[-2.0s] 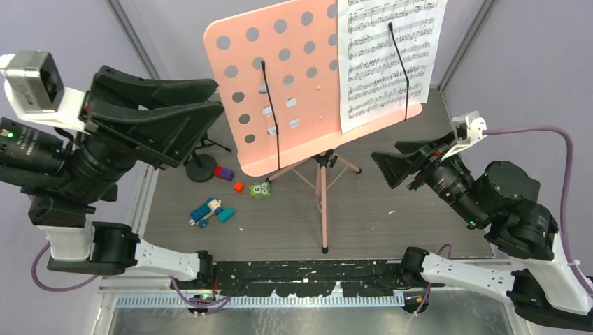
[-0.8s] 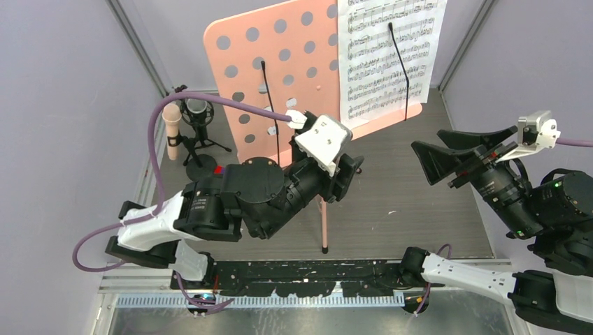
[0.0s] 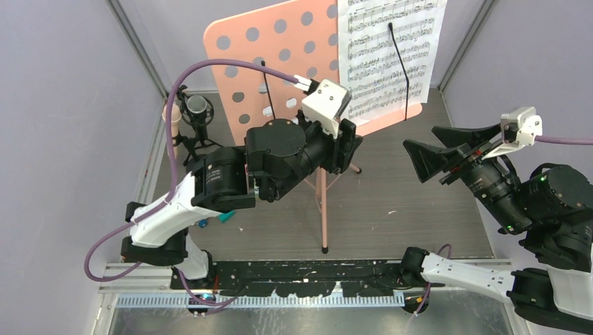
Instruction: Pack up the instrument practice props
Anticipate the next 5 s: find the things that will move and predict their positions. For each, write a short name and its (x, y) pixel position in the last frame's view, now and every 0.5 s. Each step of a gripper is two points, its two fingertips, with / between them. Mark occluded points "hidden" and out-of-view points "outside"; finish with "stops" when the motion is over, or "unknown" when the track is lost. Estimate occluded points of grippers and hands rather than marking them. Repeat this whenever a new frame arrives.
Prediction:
robot's left gripper: (345, 126)/(362, 136) (337, 123)/(359, 133) (336, 121)/(359, 128) (339, 121)/(362, 127) (343, 122)/(367, 128) (346, 121)/(370, 125) (347, 117)/(369, 120) (351, 111)/(367, 114) (349, 103)/(367, 105) (357, 96)/(368, 97) (364, 97)/(365, 97)
robot's right gripper: (403, 139)/(430, 125) (404, 134)/(432, 122) (406, 133)/(434, 121) (410, 135)/(437, 123) (408, 137)/(435, 125) (409, 138)/(437, 126) (408, 139)/(435, 127) (410, 139)/(437, 127) (409, 139)/(436, 127) (410, 141)/(437, 128) (415, 140)/(442, 128)

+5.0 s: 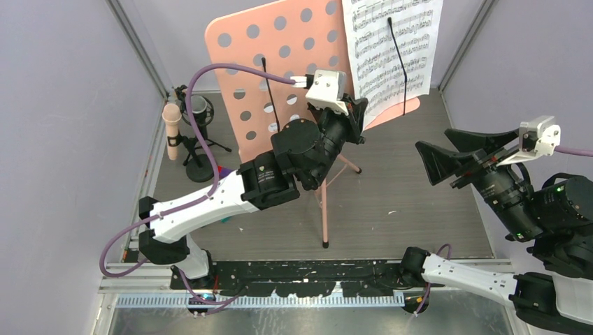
white sheet music page: (392, 50) (389, 51) (387, 52) (387, 52) (386, 51) (386, 51) (390, 51) (391, 49) (377, 44) (323, 35) (230, 25)
robot's left gripper: (364, 97)/(365, 97) (364, 97)/(365, 97) (364, 98)/(364, 98) (364, 99)/(365, 99) (365, 99)/(365, 99) (365, 99)/(366, 99) (365, 99)/(366, 99) (365, 97)/(365, 98) (349, 86)/(350, 86) (315, 66)/(315, 66) (225, 54)/(226, 54)
robot's right gripper: (415, 140)/(443, 127) (385, 110)/(422, 93) (377, 87)/(419, 67) (374, 72)/(416, 54) (387, 73)/(415, 60) (393, 71)/(404, 66) (398, 70)/(399, 69) (403, 76)/(404, 75) (401, 75)/(402, 74) (394, 77)/(403, 73) (385, 84)/(410, 73)

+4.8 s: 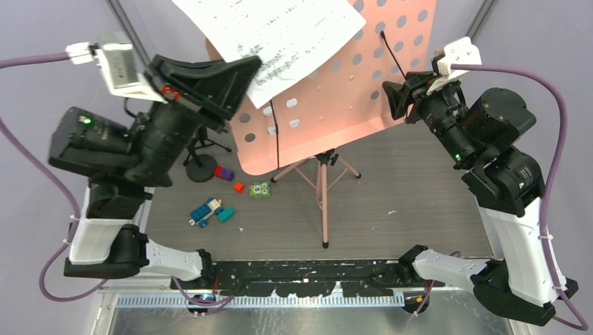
white sheet music page: (269, 23) (156, 34) (101, 78) (165, 105) (146, 93) (152, 44) (212, 55) (277, 101) (289, 109) stops
robot's left gripper: (256, 54)/(256, 54) (149, 66)/(149, 66) (132, 66)/(133, 66) (219, 68)/(220, 68) (176, 44)/(177, 44) (193, 6)/(193, 6) (255, 24)/(255, 24) (306, 79)/(306, 79) (293, 138)/(293, 138) (283, 125)/(283, 125) (280, 130)/(290, 124)
robot's right gripper: (386, 82)/(407, 73) (386, 89)/(416, 76) (394, 101)/(424, 87) (397, 112)/(426, 98) (394, 115)/(422, 101) (404, 127)/(433, 113) (420, 154)/(448, 140) (411, 160)/(438, 147) (403, 164)/(429, 152) (398, 166)/(424, 155) (398, 166)/(423, 155)

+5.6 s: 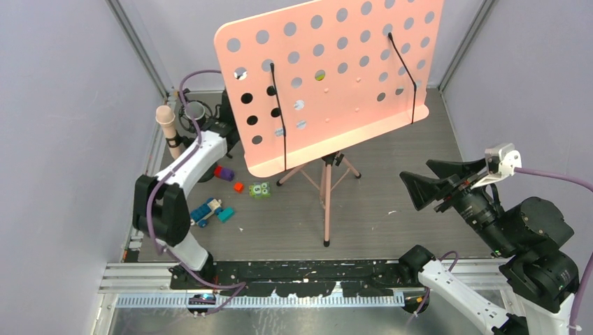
robot's left gripper: (269, 115)/(288, 111) (267, 122)/(283, 129) (300, 129)/(308, 155) (319, 127)/(324, 151) (330, 132)/(335, 152) (331, 137)/(335, 151) (333, 143)/(335, 150) stops
robot's right gripper: (401, 170)/(426, 159) (405, 177)/(429, 166) (409, 197)/(430, 187) (398, 209)/(416, 204) (400, 206)/(418, 203) (401, 206)/(419, 203) (401, 205)/(420, 203) (372, 183)/(385, 185) (344, 167)/(350, 169) (337, 157)/(340, 158) (333, 161)/(334, 161)

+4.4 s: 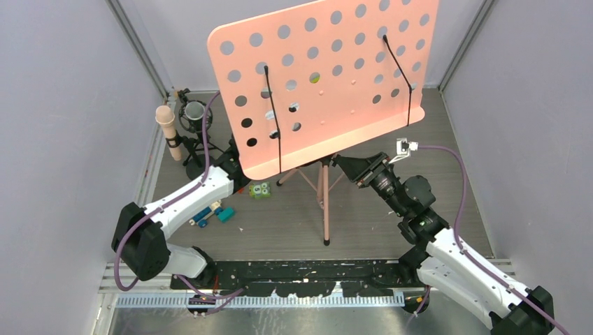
robot's right gripper: (337, 157)/(340, 158) (333, 161)/(335, 161) (333, 161)/(334, 160) (332, 160)/(334, 157) (332, 160)/(334, 156) (331, 158)/(332, 155) (330, 171)/(345, 142) (352, 169)/(380, 160) (344, 166)/(346, 177) (348, 154)/(345, 163) (343, 150)/(342, 159)

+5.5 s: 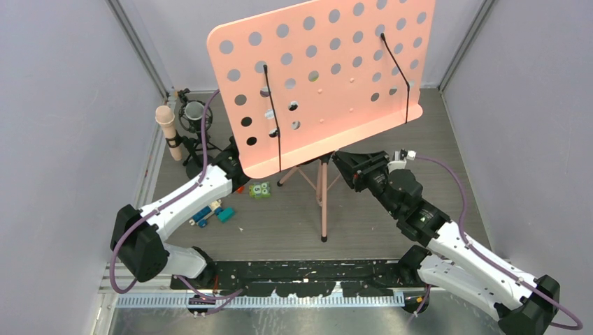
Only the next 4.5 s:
robot's left gripper: (329, 143)/(331, 150) (329, 143)/(331, 150) (330, 144)/(332, 151) (326, 138)/(328, 145) (327, 139)/(330, 145) (328, 139)/(330, 146) (329, 139)/(331, 146) (329, 139)/(331, 146) (329, 139)/(332, 146) (324, 139)/(333, 164)
robot's right gripper: (337, 153)/(336, 161) (336, 154)/(336, 157) (334, 153)/(335, 156) (328, 147)/(329, 148) (328, 150)/(331, 148) (328, 152)/(331, 148) (327, 161)/(335, 149) (338, 169)/(353, 150) (334, 188)/(350, 172) (330, 188)/(348, 169)

